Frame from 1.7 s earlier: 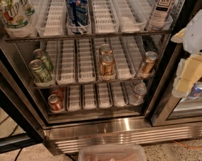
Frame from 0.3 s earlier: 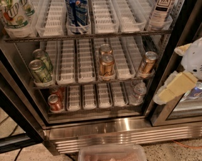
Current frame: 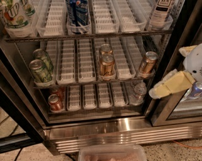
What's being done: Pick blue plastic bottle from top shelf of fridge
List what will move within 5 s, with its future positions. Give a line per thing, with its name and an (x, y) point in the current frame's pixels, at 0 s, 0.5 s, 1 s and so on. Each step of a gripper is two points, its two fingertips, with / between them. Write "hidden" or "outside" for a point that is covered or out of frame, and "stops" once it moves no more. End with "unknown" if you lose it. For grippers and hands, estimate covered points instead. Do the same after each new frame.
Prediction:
robot gripper with yellow fingers: (151, 94)/(181, 50) (149, 84)/(185, 44) (145, 76)/(185, 39) (140, 69)/(184, 35) (135, 62)/(183, 31) (131, 52)/(185, 24) (128, 42)/(187, 18) (128, 36)/(190, 10) (124, 33)/(186, 8) (127, 30)/(181, 8) (130, 27)/(178, 8)

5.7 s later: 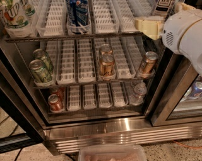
robot gripper with yellow fingers: (136, 23)/(177, 6) (142, 21)/(186, 4) (147, 19)/(187, 4) (146, 19)/(186, 4) (141, 18)/(181, 2) (136, 17)/(177, 1) (139, 14)/(178, 0) (142, 13)/(179, 0) (141, 11)/(177, 1) (143, 9)/(174, 2) (144, 8)/(171, 3)

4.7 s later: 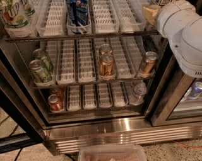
tea bottle with blue label: (160, 8) (159, 8) (158, 8) (159, 7) (159, 5) (158, 2) (157, 1) (159, 6) (164, 17) (164, 23) (154, 31)
robot gripper with yellow fingers: (143, 9)/(173, 2) (144, 8)/(170, 3) (145, 8)/(169, 3) (145, 7)/(169, 2) (145, 6)/(170, 1) (145, 2)/(169, 0) (145, 0)/(169, 0) (144, 6)/(171, 2) (147, 25)/(175, 9) (148, 33)/(175, 14) (139, 43)/(164, 23)

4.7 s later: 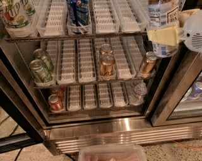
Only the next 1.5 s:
tea bottle with blue label: (164, 24) (150, 34) (129, 49) (114, 60)
robot gripper with yellow fingers: (148, 34)/(175, 15) (135, 47)/(159, 27) (116, 66)/(139, 43) (102, 80)/(125, 55)

